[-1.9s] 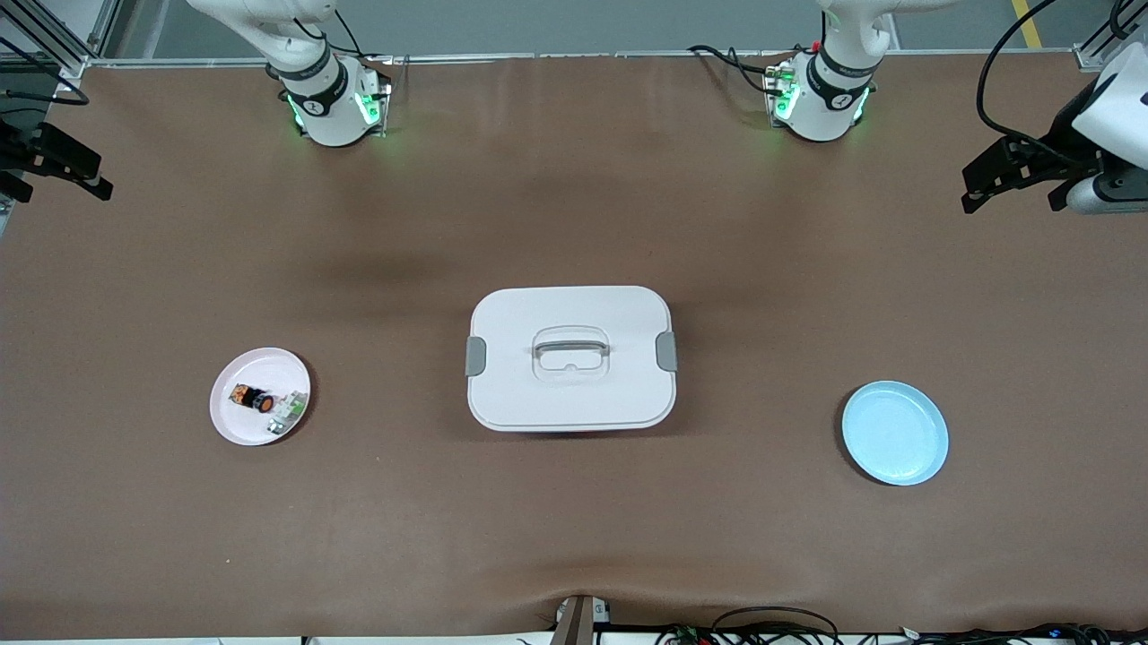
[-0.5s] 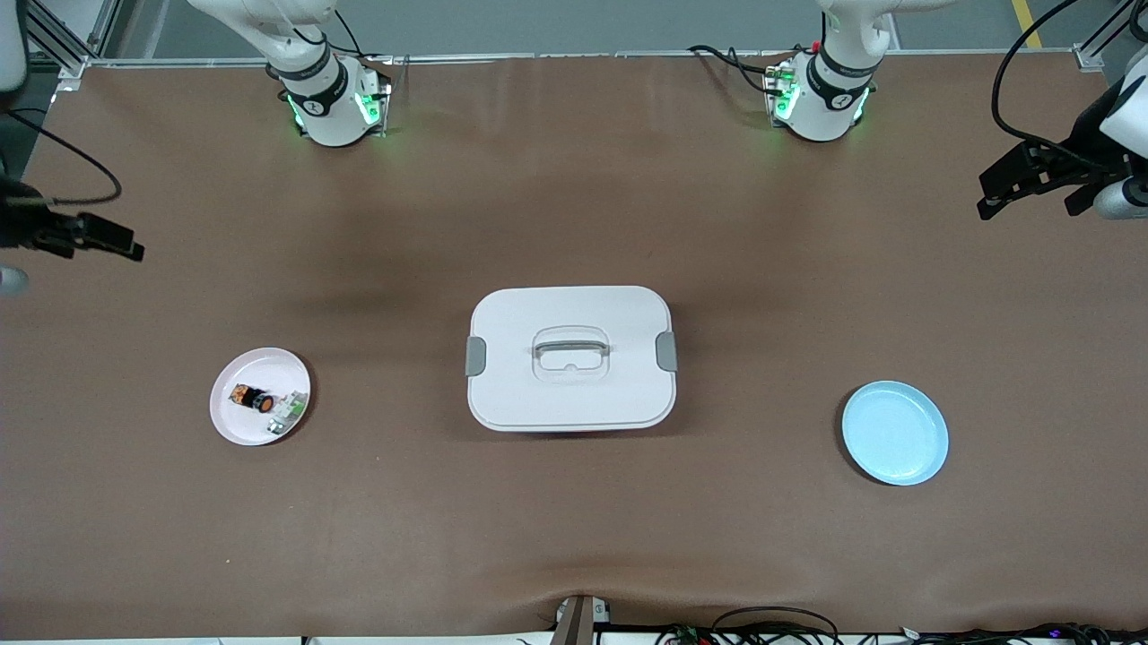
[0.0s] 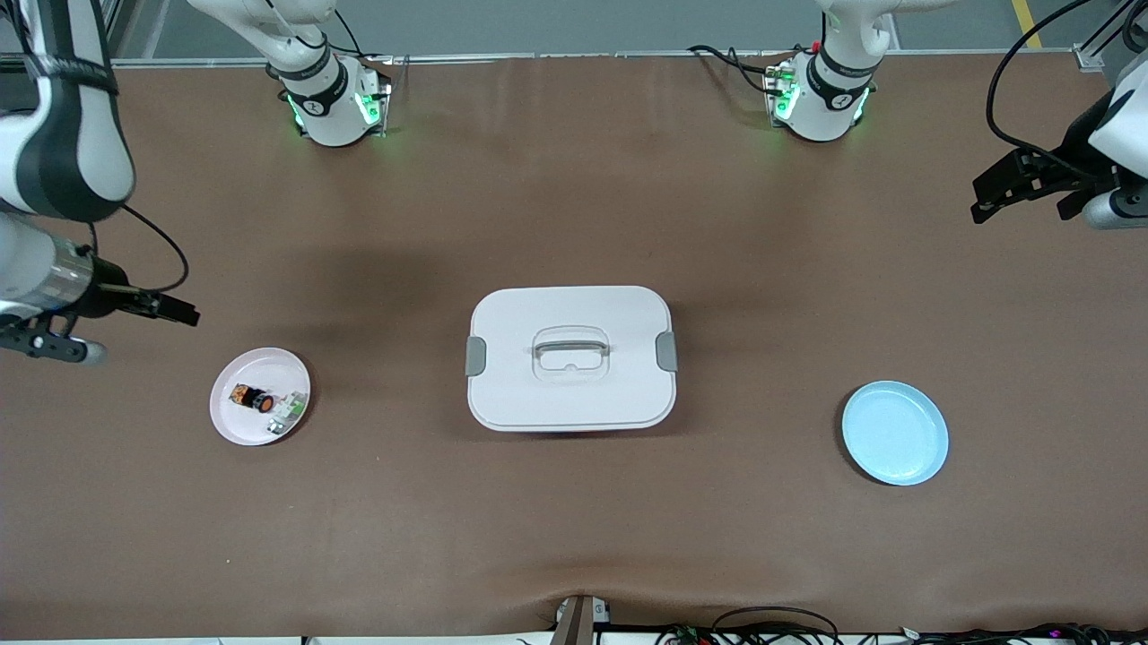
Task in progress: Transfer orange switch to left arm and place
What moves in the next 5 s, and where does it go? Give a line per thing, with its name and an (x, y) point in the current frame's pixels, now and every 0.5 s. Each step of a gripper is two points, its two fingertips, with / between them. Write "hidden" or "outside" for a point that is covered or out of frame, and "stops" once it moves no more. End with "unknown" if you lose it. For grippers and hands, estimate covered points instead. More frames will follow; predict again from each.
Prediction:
orange and black switch: (253, 398) (253, 398) (253, 398) (253, 398) (253, 398) (253, 398) (253, 398) (253, 395) (252, 371) (252, 348) (255, 325)
robot's left gripper: (977, 217)/(1056, 214) (965, 225)/(1043, 222) (945, 232)/(1019, 232) (926, 245)/(997, 246) (918, 255)/(987, 257) (899, 260)/(968, 259) (887, 266)/(955, 264) (887, 267)/(955, 265) (888, 268)/(956, 267) (887, 272)/(955, 270) (859, 267)/(929, 275)
robot's right gripper: (138, 307)/(192, 318) (191, 337)/(238, 348) (215, 353)/(256, 368) (230, 367)/(269, 384) (228, 375)/(267, 393) (229, 382)/(267, 400) (228, 387)/(266, 405) (234, 391)/(263, 404) (236, 385)/(265, 399) (214, 351)/(245, 365) (237, 314)/(267, 334)

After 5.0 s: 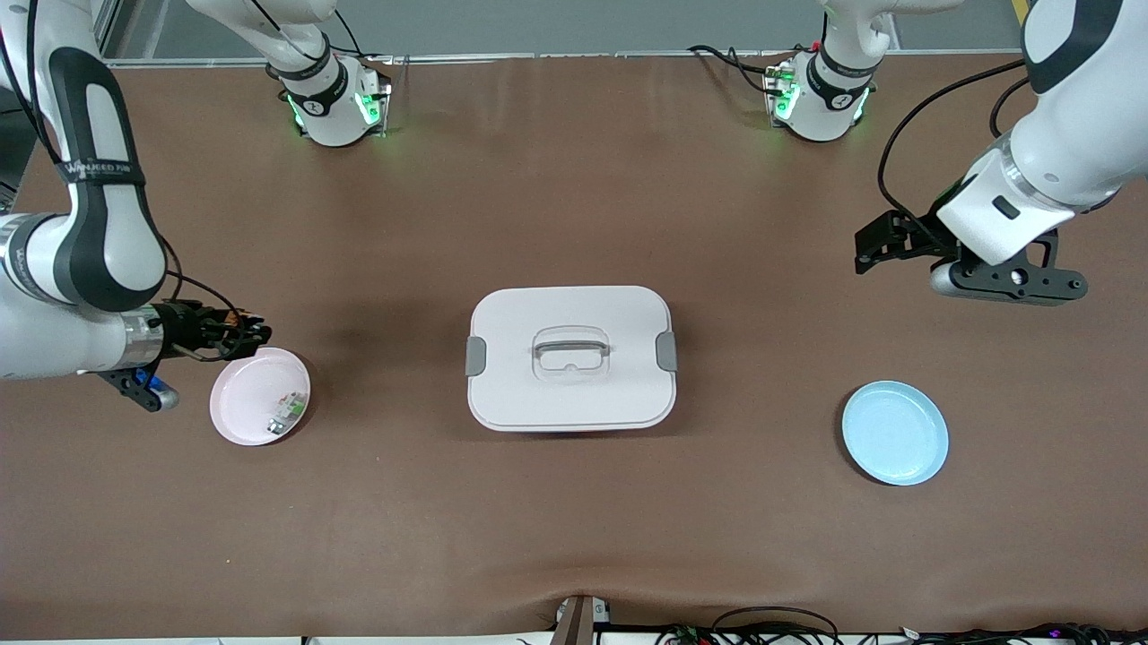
orange and black switch: (251, 326) (310, 305) (381, 292) (460, 287) (536, 283) (572, 283) (599, 286) stops
robot's left gripper: (861, 267)/(931, 275) (838, 256)/(904, 273) (761, 222)/(822, 254) (704, 212)/(759, 244) (666, 218)/(722, 232) (624, 240)/(679, 252) (584, 246)/(635, 259) (596, 256)/(644, 269) (599, 270)/(642, 283) (599, 280)/(639, 292) (591, 282)/(629, 294)
robot's right gripper: (234, 316)/(264, 335) (297, 292)/(324, 319) (369, 281)/(392, 313) (451, 274)/(469, 312) (537, 270)/(547, 314) (574, 266)/(579, 313) (604, 270)/(607, 315) stops

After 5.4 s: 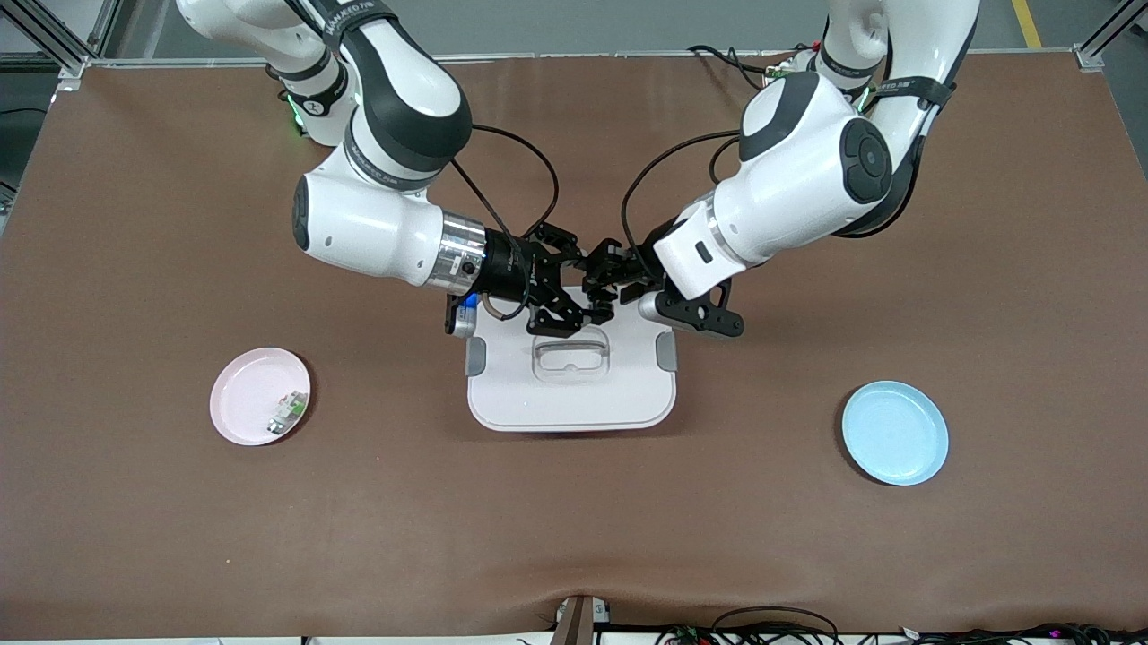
orange and black switch: (603, 288) (603, 289) (603, 290) (606, 303) (642, 320) (718, 345) (806, 370) (868, 390) (895, 408) (900, 424) (895, 432)
robot's left gripper: (585, 285)/(620, 296) (586, 286)/(606, 292) (586, 286)/(606, 292) (590, 290)/(610, 295) (619, 305)/(639, 310) (702, 334)/(722, 336) (807, 362)/(826, 367) (863, 380)/(882, 388) (894, 403)/(909, 416) (903, 418)/(915, 434) (896, 424)/(906, 440)
robot's right gripper: (603, 271)/(605, 316) (603, 271)/(606, 316) (603, 271)/(606, 316) (599, 262)/(603, 322) (583, 263)/(593, 319) (487, 230)/(517, 274) (360, 225)/(403, 245) (253, 224)/(304, 234) (163, 225)/(219, 232) (96, 218)/(156, 227) (68, 227)/(131, 236)

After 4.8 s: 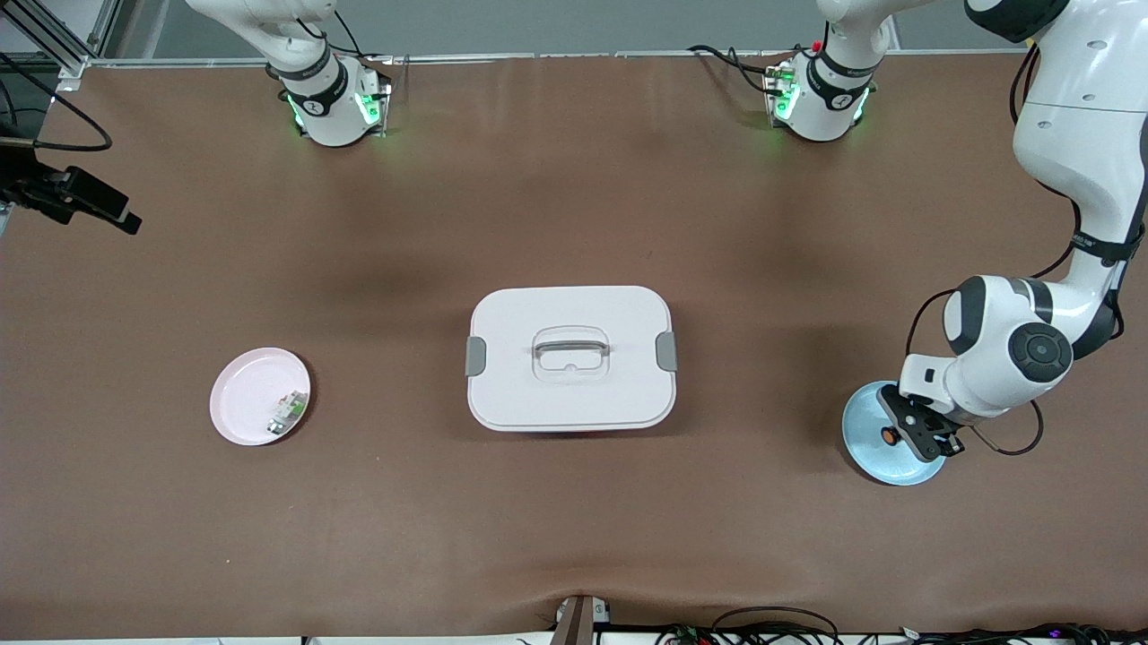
robot's left gripper: (900, 422)/(911, 439) (892, 421)/(906, 443) (901, 399)/(936, 443) (911, 369)/(965, 402) (923, 342)/(989, 361) (966, 305)/(1044, 312) (989, 272)/(1074, 276) (978, 225)/(1059, 223) (983, 188)/(1063, 185) stops
robot's right gripper: (74, 219)/(137, 228) (64, 229)/(128, 238) (57, 227)/(121, 237) (56, 227)/(120, 237) stops

